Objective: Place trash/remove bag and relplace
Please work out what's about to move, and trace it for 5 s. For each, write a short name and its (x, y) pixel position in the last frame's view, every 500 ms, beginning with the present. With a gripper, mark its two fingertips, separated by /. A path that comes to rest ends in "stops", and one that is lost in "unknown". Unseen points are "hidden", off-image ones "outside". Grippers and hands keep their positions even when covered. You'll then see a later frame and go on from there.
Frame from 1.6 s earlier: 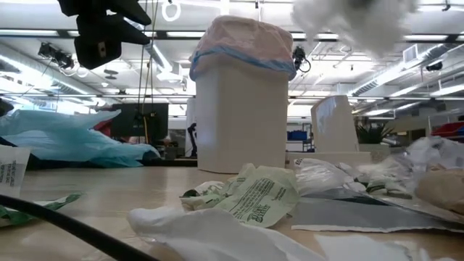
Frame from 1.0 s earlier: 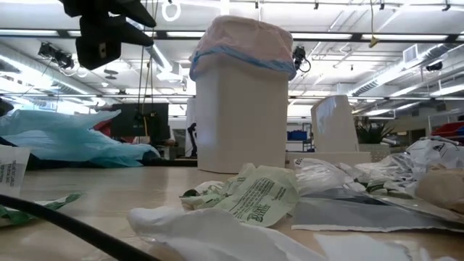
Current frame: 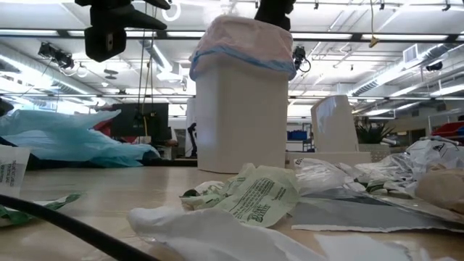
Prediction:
translucent printed plastic bag: (11, 171) (11, 171) (11, 171) (21, 163) (45, 142) (69, 121) (143, 67) (233, 4) hidden hidden hidden
robot's left gripper: (165, 28)/(168, 9) (153, 42)/(156, 24) (110, 45)/(97, 24) (4, 85)/outside outside outside (133, 36)/(133, 36) outside outside (213, 7)/(218, 0) outside
robot's right gripper: (252, 30)/(255, 36) (287, 4)/(290, 14) outside outside outside outside outside outside (434, 95)/(424, 109) (428, 95)/(419, 108) (451, 53)/(425, 77)

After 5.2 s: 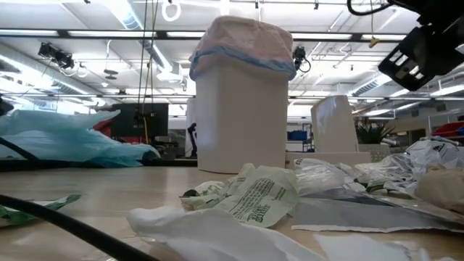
white wrapper with black logo: (435, 158) (435, 158) hidden hidden hidden (235, 4) hidden hidden hidden hidden hidden
crumpled printed plastic wrapper: (388, 173) (388, 173) (403, 171) (415, 170) stops
robot's left gripper: outside (145, 17)/(150, 2) outside outside outside outside outside outside outside (6, 103)/outside (64, 177)/outside
robot's right gripper: (463, 45)/(426, 73) outside/(402, 126) outside/(461, 175) outside outside outside outside/(252, 2) outside outside outside outside

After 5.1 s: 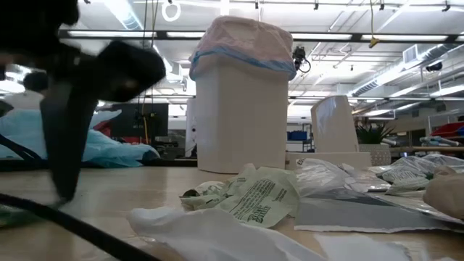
dark green and white wrapper: (23, 213) hidden (90, 149) (155, 50) (195, 20) (228, 7) hidden hidden hidden hidden hidden
black plastic strap: (74, 226) (45, 238) (78, 207) (87, 204) stops
white paper towel: (254, 238) (272, 237) (355, 212) (328, 223) (324, 225) stops
pale green printed wrapper: (251, 194) (252, 194) (257, 191) (260, 190) stops
clear plastic film: hidden (138, 248) (156, 233) (149, 232) stops
robot's left gripper: (62, 203)/outside outside (87, 174)/(82, 174) (157, 60)/(155, 59) outside outside (236, 23)/(237, 22) (231, 36)/(239, 33) (215, 28)/(224, 24) outside outside
robot's right gripper: outside outside outside outside outside outside outside/(444, 161) outside/(443, 159) outside/(444, 158) (442, 140)/(428, 155) (359, 68)/(354, 91)

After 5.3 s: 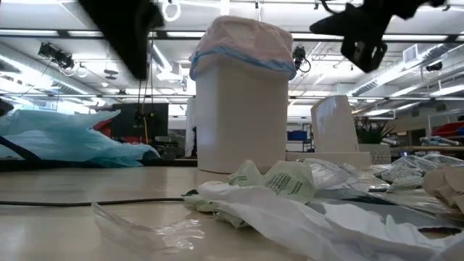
brown cardboard scrap: hidden hidden hidden hidden hidden hidden hidden hidden (231, 17) (206, 34) (206, 34)
robot's left gripper: (143, 85)/(139, 84) (100, 152)/(95, 149) (114, 70)/(112, 61) (130, 63)/(129, 54) (139, 53)/(139, 43) (153, 38)/(152, 27) (173, 18)/(174, 6) (176, 11)/outside (178, 5)/outside (178, 6)/outside (176, 16)/(178, 4)
robot's right gripper: (319, 4)/(314, 30) (436, 75)/(426, 86) outside outside outside outside outside outside (229, 13)/(233, 19) (269, 3)/(274, 12) (377, 20)/(381, 30)

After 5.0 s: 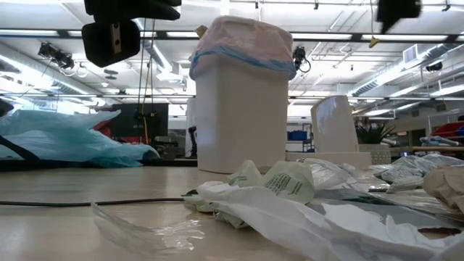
crumpled printed plastic wrapper: (415, 170) (415, 170) (415, 170) hidden hidden hidden hidden (245, 12) hidden hidden hidden
robot's right gripper: (377, 20)/(381, 30) (447, 72)/(449, 82) outside (454, 179)/(454, 179) (354, 54)/(354, 54) outside (256, 4)/(256, 4) (233, 42)/(233, 42) (234, 89)/(234, 89) (239, 84)/(239, 85) (252, 41)/(254, 43)

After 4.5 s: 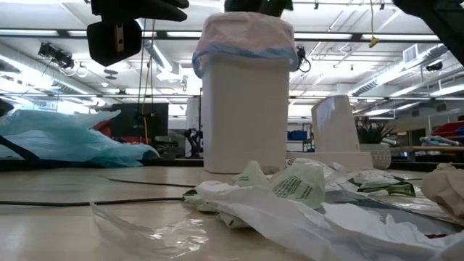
black plastic strap: (88, 204) (88, 204) (88, 204) (88, 204) (88, 204) (88, 204) (88, 204) (90, 196) (106, 191) (125, 186) (140, 184)
robot's left gripper: (183, 18)/(185, 6) (185, 16)/(186, 4) (187, 10)/outside (187, 4)/outside (167, 46)/(165, 21) (153, 63)/(131, 39) (136, 120)/(98, 112) (147, 185)/(116, 204) (186, 174)/(176, 189) (167, 195)/(159, 203) (154, 204)/(153, 204)
robot's right gripper: (239, 84)/(239, 85) (252, 41)/(254, 43) (269, 34)/(271, 36) (315, 1)/(317, 8) outside outside outside outside outside outside outside

